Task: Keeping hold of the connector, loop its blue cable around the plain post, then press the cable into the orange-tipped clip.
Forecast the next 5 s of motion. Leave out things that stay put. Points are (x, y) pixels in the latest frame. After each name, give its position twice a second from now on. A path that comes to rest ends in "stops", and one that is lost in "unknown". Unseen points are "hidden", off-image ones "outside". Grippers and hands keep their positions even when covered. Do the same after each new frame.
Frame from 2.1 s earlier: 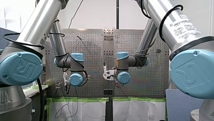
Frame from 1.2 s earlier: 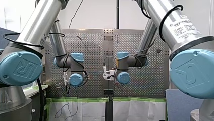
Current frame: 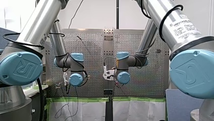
blue cable with connector: (77, 93) (77, 93) (77, 93) (77, 93) (77, 93) (77, 93) (76, 95) (74, 98) (74, 97) (74, 93) (76, 87)
robot's left gripper: (84, 74) (84, 74) (84, 74) (84, 74) (84, 74) (84, 74) (84, 75) (80, 86) (81, 85) (79, 78) (81, 66)
robot's right gripper: (115, 71) (115, 71) (115, 71) (115, 71) (115, 71) (113, 75) (113, 78) (113, 78) (112, 78) (106, 65) (107, 49)

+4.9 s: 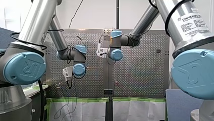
blue cable with connector: (75, 88) (78, 82) (76, 75) (74, 69) (69, 66) (68, 66) (67, 69) (67, 72) (69, 74) (73, 74) (75, 74)
robot's left gripper: (81, 69) (81, 57) (78, 43) (74, 28) (71, 16) (70, 20) (67, 32) (69, 41) (71, 44) (73, 44) (73, 45)
robot's right gripper: (107, 52) (108, 38) (110, 27) (109, 24) (110, 29) (108, 30) (107, 33) (108, 33) (108, 43) (109, 56) (110, 68)

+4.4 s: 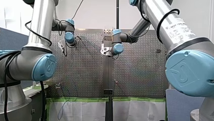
blue cable with connector: (73, 74) (75, 74) (77, 74) (78, 74) (79, 74) (81, 74) (83, 74) (84, 74) (84, 72) (84, 71) (84, 70)
robot's right gripper: (109, 54) (110, 65) (109, 78) (111, 87) (116, 95) (120, 106) (126, 120) (126, 116) (124, 112) (123, 103) (125, 96)

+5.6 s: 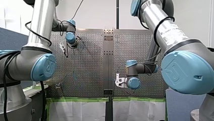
robot's left gripper: (74, 45) (74, 45) (75, 46) (75, 46) (73, 49) (75, 50) (77, 46) (74, 45) (71, 31) (72, 23) (78, 26)
robot's right gripper: (127, 82) (127, 78) (128, 76) (127, 81) stops

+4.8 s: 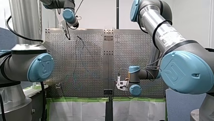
robot's left gripper: (76, 25) (78, 31) (75, 35) (76, 37) (73, 38) (70, 36) (70, 36) (78, 37) (88, 41) (90, 46) (87, 45)

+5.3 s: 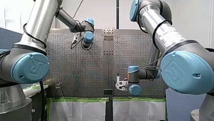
robot's left gripper: (87, 46) (84, 53) (82, 54) (82, 57) (83, 63) (84, 67) (87, 69) (91, 76) (98, 81) (103, 82) (109, 85)

